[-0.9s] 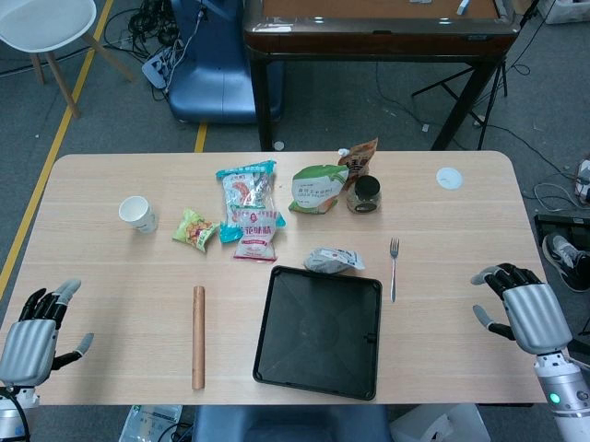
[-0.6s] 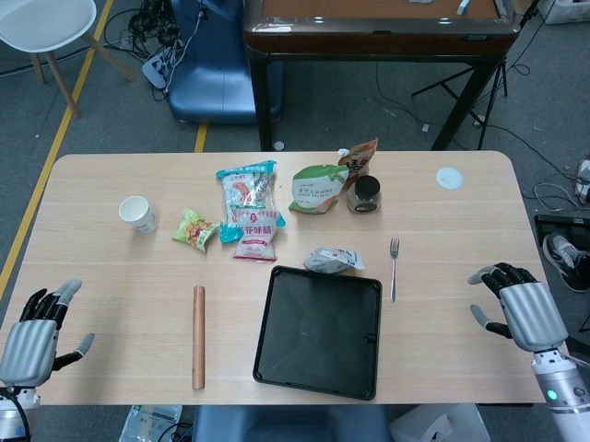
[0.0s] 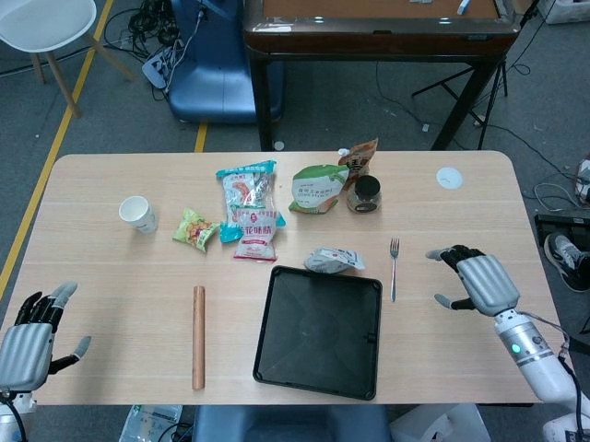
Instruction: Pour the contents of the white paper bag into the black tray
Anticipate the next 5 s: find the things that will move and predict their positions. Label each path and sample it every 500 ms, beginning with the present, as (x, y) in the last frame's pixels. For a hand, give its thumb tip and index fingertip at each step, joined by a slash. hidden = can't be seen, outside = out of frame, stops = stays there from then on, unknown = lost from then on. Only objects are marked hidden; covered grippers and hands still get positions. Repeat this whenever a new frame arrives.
white paper bag: (333, 261) (333, 261) (333, 261) (333, 261) (331, 257) (329, 251) (328, 246) (324, 261) (340, 279) (345, 288) (341, 290)
right robot hand: (436, 296)/(427, 255) (398, 282)/(383, 232) (373, 276)/(355, 230) (353, 272)/(332, 230) (345, 269)/(323, 231) (341, 266)/(325, 233) (345, 261)/(330, 234) (350, 269)/(331, 244) (367, 275)/(348, 254) (365, 276)/(348, 260) (355, 276)/(339, 262)

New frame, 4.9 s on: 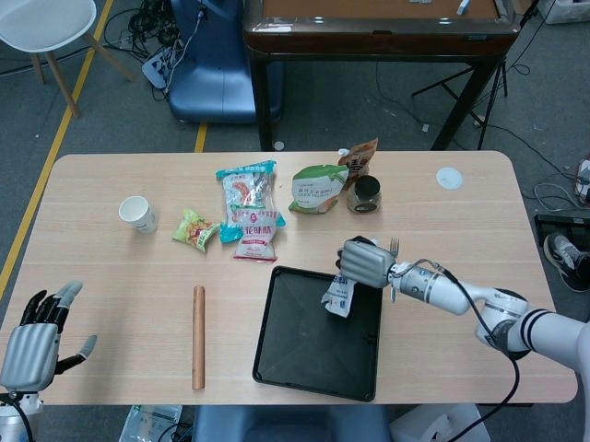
white paper bag: (341, 291) (338, 286) (340, 274) (346, 252) (352, 236) (350, 231) (343, 238) (341, 249) (343, 259) (351, 265) (356, 271)
left robot hand: (95, 336)/(80, 283) (96, 336)/(82, 283) (98, 336)/(84, 282) (101, 335)/(89, 281) (102, 336)/(90, 282) (101, 336)/(89, 283) (100, 336)/(88, 283) (102, 336)/(90, 283) (103, 337)/(91, 283) stops
right robot hand: (356, 277)/(339, 263) (354, 273)/(337, 258) (360, 265)/(346, 248) (367, 257)/(358, 233) (367, 253)/(366, 225) (362, 252)/(367, 224) (355, 258)/(360, 231) (354, 269)/(355, 239) (358, 277)/(354, 246) (367, 283)/(359, 251) (377, 286)/(366, 256)

